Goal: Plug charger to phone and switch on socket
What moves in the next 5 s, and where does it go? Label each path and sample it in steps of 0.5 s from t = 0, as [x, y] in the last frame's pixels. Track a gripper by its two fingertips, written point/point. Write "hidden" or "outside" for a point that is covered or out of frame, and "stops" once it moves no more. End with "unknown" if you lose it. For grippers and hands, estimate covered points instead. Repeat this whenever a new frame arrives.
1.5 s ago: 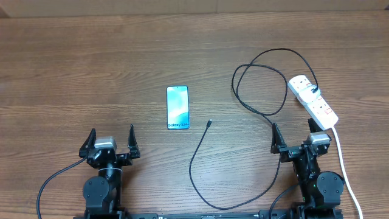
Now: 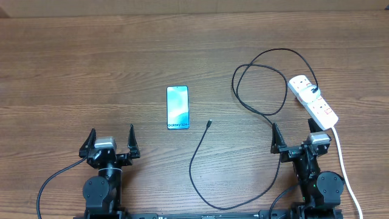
robot's left gripper: [96, 131]/[129, 127] [96, 131]/[129, 127] [96, 131]/[129, 127] [96, 131]/[129, 127] [96, 131]/[129, 127] [96, 131]/[129, 127] [96, 131]/[129, 127] [96, 131]/[129, 127] [96, 131]/[129, 127] [96, 130]/[129, 127] [126, 120]/[155, 134]

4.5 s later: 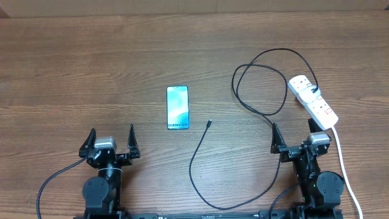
robot's left gripper: [96, 130]/[129, 127] [126, 120]/[155, 134] [89, 111]/[132, 122] [110, 72]/[144, 72] [134, 83]/[168, 77] [161, 98]/[191, 94] [161, 94]/[190, 92] [164, 101]/[191, 97] [162, 102]/[189, 99] [163, 100]/[190, 97] [162, 109]/[188, 106]
robot's right gripper: [276, 124]/[309, 119] [276, 124]/[309, 119] [276, 124]/[309, 119] [276, 124]/[309, 119] [276, 124]/[309, 119] [276, 124]/[309, 119] [276, 124]/[309, 119] [276, 124]/[309, 119] [276, 124]/[309, 119] [276, 124]/[309, 119] [260, 134]/[291, 116]

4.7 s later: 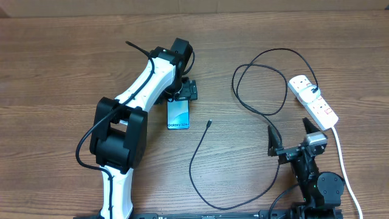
robot's left gripper: [163, 102]/[190, 99] [163, 108]/[189, 105] [164, 107]/[191, 104] [164, 109]/[190, 106] [164, 109]/[190, 106] [164, 110]/[190, 107] [165, 113]/[190, 110] stops
robot's right gripper: [271, 126]/[303, 118] [261, 137]/[292, 116] [265, 117]/[295, 98] [242, 113]/[256, 97] [260, 87]/[285, 89] [258, 85]/[281, 89] [260, 80]/[284, 88] [269, 77]/[294, 88] stops

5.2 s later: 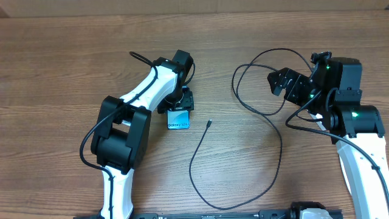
robot's left gripper: [168, 113]/[187, 110] [168, 113]/[187, 110] [168, 109]/[187, 107] [169, 107]/[189, 105] [166, 111]/[192, 107] [167, 108]/[193, 104] [167, 109]/[188, 105] [165, 112]/[187, 108] stops

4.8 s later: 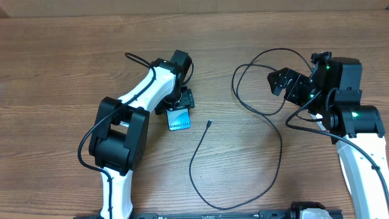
blue-screen smartphone: [177, 109] [176, 109] [176, 109] [176, 110] [176, 111] [176, 111] [176, 111] [176, 111] [177, 109] [179, 104] [184, 99]
robot's left gripper: [164, 113]/[186, 109] [165, 114]/[185, 110] [165, 114]/[185, 110] [166, 115]/[185, 111] [162, 115]/[186, 110] [164, 115]/[187, 110] [164, 115]/[186, 110] [165, 115]/[185, 110] [165, 115]/[185, 111] [166, 110]/[185, 103] [177, 104]/[190, 90]

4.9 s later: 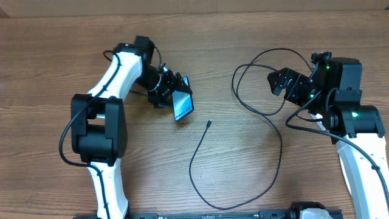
blue-screen smartphone: [181, 99] [200, 101] [206, 102] [206, 102] [206, 102] [207, 101] [208, 100] [208, 100] [206, 100] [193, 98] [173, 95]
robot's left gripper: [175, 105]/[190, 92] [185, 94]/[192, 76] [177, 95]/[195, 77] [182, 79]/[210, 68] [190, 93]/[211, 77] [194, 100]/[215, 85] [194, 105]/[215, 91] [195, 106]/[214, 94] [195, 105]/[213, 94] [175, 96]/[191, 85] [154, 89]/[174, 85]

